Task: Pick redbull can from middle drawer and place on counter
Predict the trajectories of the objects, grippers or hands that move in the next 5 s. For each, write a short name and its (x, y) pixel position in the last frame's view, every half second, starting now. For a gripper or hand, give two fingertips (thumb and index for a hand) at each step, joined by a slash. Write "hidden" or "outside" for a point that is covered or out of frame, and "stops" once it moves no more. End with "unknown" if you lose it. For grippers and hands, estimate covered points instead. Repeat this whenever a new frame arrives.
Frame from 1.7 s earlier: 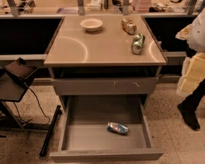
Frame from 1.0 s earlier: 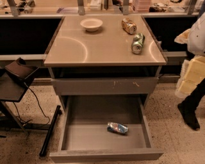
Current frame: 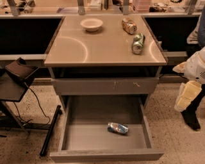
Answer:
robot gripper with yellow fingers: (178, 110)/(173, 70) (171, 116)/(167, 78) (164, 122)/(160, 87) (149, 133)/(149, 105) (139, 134)/(142, 112) (139, 135)/(142, 113) (136, 132)/(141, 109) (132, 127)/(140, 103) (128, 126)/(137, 103) (124, 127)/(132, 105) (119, 127)/(125, 108)

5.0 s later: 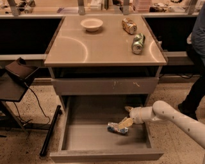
blue and silver Red Bull can: (118, 128) (118, 128) (118, 128) (118, 128) (118, 128) (118, 128) (118, 128) (118, 128) (117, 131) (117, 134) (118, 135)
robot gripper with yellow fingers: (119, 127)/(125, 108) (118, 128)/(126, 108) (119, 133)/(128, 106) (117, 136)/(125, 108) (113, 138)/(120, 111) (108, 140)/(115, 115) (106, 140)/(115, 115) (106, 139)/(116, 114) (105, 138)/(113, 118) (104, 136)/(109, 123) (105, 134)/(107, 125)
human hand: outside outside outside outside outside outside outside outside outside (200, 70)/(203, 74) (199, 67)/(203, 70)

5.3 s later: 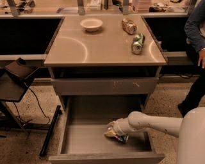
blue and silver Red Bull can: (118, 135) (123, 132) (133, 131) (133, 131) (131, 128) (129, 123) (127, 119) (124, 115) (116, 103) (97, 80) (95, 65)
robot gripper with yellow fingers: (105, 134)/(107, 126) (110, 130)/(112, 123) (120, 126)/(122, 120) (120, 126)/(122, 120) (117, 124)/(119, 117) (114, 121)/(116, 112) (110, 119)/(112, 107) (106, 115)/(109, 104) (96, 107)/(98, 93) (74, 88)/(74, 72) (73, 74)/(71, 58)

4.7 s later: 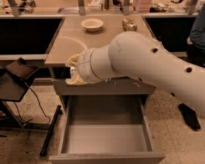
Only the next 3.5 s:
blue and silver Red Bull can: (91, 72) (97, 61) (103, 50) (101, 42) (95, 39) (94, 36) (94, 34) (94, 33)
robot gripper with yellow fingers: (67, 81)/(66, 64) (76, 71)/(74, 55) (85, 60)/(82, 47) (87, 53)/(83, 41) (82, 48)/(79, 37) (80, 43)/(79, 31) (80, 41)/(79, 29) (80, 40)/(79, 27)

